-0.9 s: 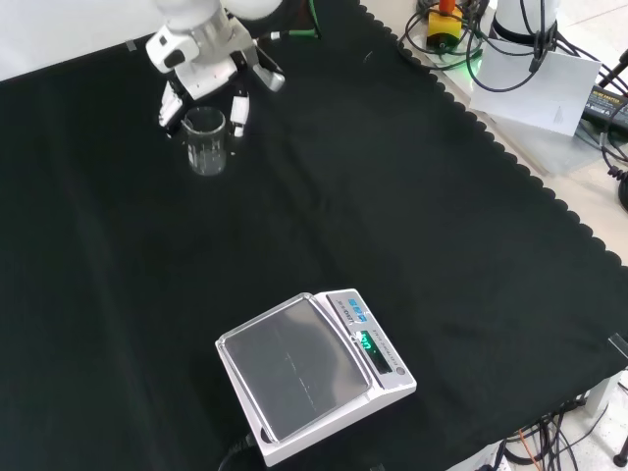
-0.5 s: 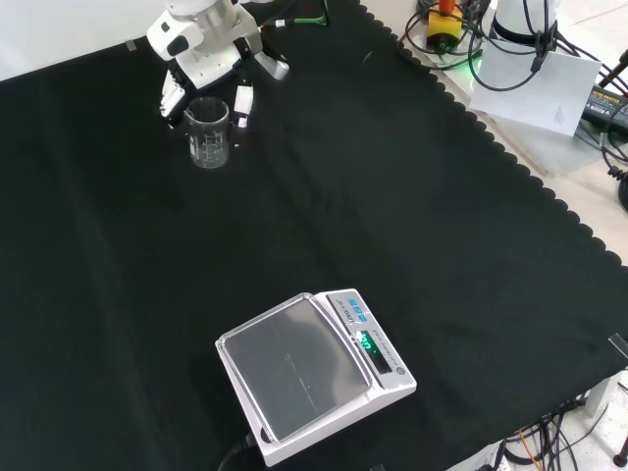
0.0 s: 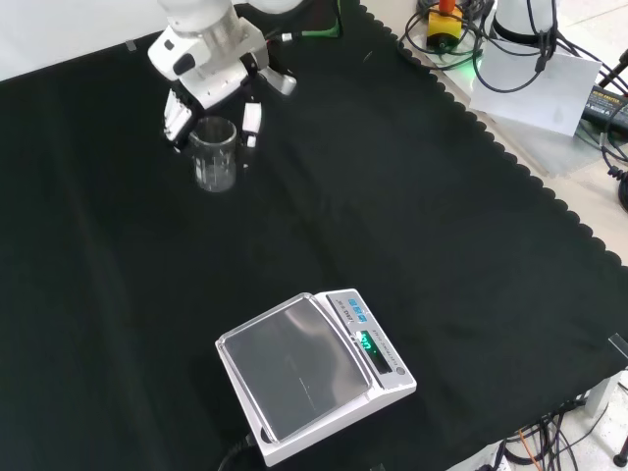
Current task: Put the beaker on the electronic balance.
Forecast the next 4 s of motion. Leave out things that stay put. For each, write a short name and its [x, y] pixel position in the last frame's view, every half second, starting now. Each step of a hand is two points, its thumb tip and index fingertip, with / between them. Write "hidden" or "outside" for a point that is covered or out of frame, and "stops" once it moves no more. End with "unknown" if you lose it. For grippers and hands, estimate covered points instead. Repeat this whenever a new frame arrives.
clear glass beaker: [214, 154] [239, 207] [264, 260] [281, 291] [292, 307] [299, 318] stops
white robot hand: [242, 164]/[190, 155] [268, 215]/[215, 214] [294, 265]/[239, 274] [311, 293]/[257, 307] [322, 305]/[271, 322] [328, 314]/[278, 334] [328, 318]/[277, 339] [354, 312]/[258, 353] [351, 294]/[252, 329]

